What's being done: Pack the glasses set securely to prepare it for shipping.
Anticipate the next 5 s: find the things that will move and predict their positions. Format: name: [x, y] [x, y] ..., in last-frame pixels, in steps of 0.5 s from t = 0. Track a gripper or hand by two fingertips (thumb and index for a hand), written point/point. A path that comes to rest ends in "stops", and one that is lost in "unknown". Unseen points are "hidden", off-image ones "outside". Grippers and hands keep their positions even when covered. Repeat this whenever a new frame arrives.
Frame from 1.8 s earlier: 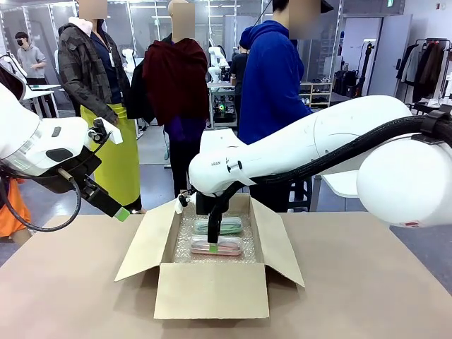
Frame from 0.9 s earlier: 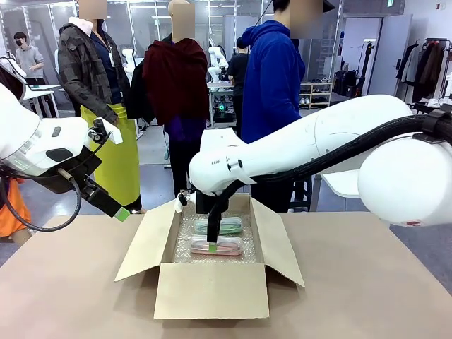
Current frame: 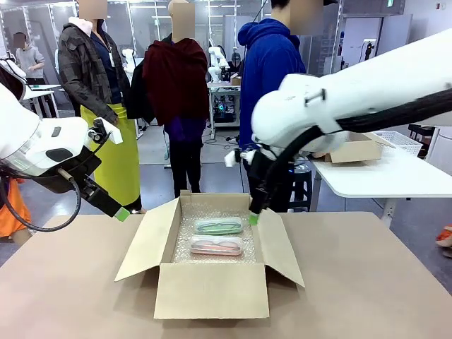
robot's left gripper: [126, 217]/[107, 199] [126, 217]/[107, 199] [126, 217]/[107, 199] [126, 217]/[107, 199] [125, 213]/[105, 197] [109, 187]/[91, 188] [106, 192]/[96, 201] [109, 199]/[99, 210] [107, 203]/[98, 216] [112, 206]/[105, 224] [124, 213]/[116, 232]
robot's right gripper: [261, 210]/[250, 223] [299, 219]/[281, 229] [337, 218]/[312, 227] [338, 211]/[314, 221] stops

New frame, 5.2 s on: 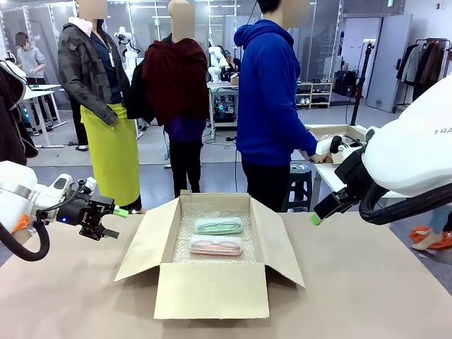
open cardboard box with bubble wrap: [212, 255] [212, 255] [213, 255] [215, 255] [215, 254] [215, 254] [204, 257] [182, 261] [136, 266] [91, 272] [63, 273]
green glasses case: [218, 226] [218, 226] [219, 226] [220, 226] [222, 226] [222, 226] [215, 228] [198, 231] [159, 233] [122, 238] [95, 239]
pink glasses case: [216, 246] [216, 246] [217, 246] [218, 246] [220, 245] [220, 245] [212, 248] [193, 251] [151, 254] [111, 261] [84, 261]
open cardboard box with bubble wrap: [343, 144] [343, 144] [342, 144] [342, 143] [340, 143] [340, 141] [339, 138] [336, 136] [330, 141] [328, 142] [310, 141]
hand on the left: [327, 153]/[323, 160] [327, 153]/[323, 160] [327, 153]/[323, 160] [327, 153]/[323, 160] [325, 150]/[321, 159] [323, 149]/[319, 159] [323, 148]/[320, 158] [321, 146]/[318, 156] [309, 145]/[305, 155] [296, 143]/[292, 153] [265, 139]/[259, 150]
hand on the right: [310, 129]/[309, 133] [310, 129]/[309, 133] [310, 129]/[308, 133] [309, 129]/[308, 133] [307, 129]/[306, 133] [306, 129]/[305, 133] [305, 128]/[304, 132] [304, 127]/[302, 132] [299, 127]/[298, 132] [299, 125]/[296, 131] [307, 120]/[303, 129]
robot's left gripper: [128, 217]/[119, 236] [137, 227]/[128, 245] [146, 232]/[138, 249] [146, 234]/[142, 247] [143, 230]/[142, 232] [142, 227]/[142, 228] [142, 227]/[141, 228] [109, 233]/[109, 233] [62, 235]/[62, 236] [9, 244]/[9, 244] outside

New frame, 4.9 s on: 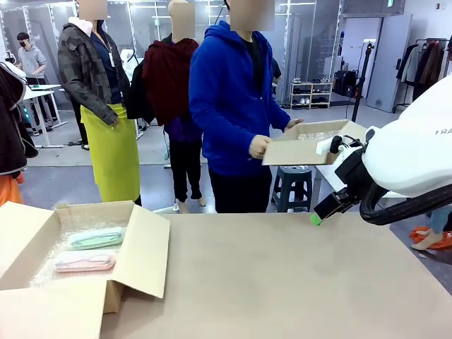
open cardboard box with bubble wrap: [320, 143] [272, 135] [274, 153] [267, 177] [246, 209] [225, 241] [210, 260] stops
hand on the left: [273, 141]/[267, 153] [234, 128]/[230, 142] [226, 136]/[219, 150] [216, 149]/[206, 161] [200, 167]/[192, 177] [184, 186]/[179, 192] [174, 198]/[169, 202] [182, 198]/[176, 202] [191, 208]/[186, 214] [246, 197]/[241, 202] [281, 183]/[276, 188]
hand on the right: [304, 121]/[299, 128] [319, 114]/[320, 135] [324, 140]/[327, 154] [316, 163]/[321, 171] [289, 179]/[295, 184] [261, 196]/[269, 198] [246, 203]/[254, 205] [257, 202]/[263, 207] [276, 188]/[276, 193] [279, 170]/[275, 175] [272, 162]/[268, 169]
robot's left gripper: outside outside outside outside outside [22, 203]/[1, 195] [40, 208]/[21, 198] stops

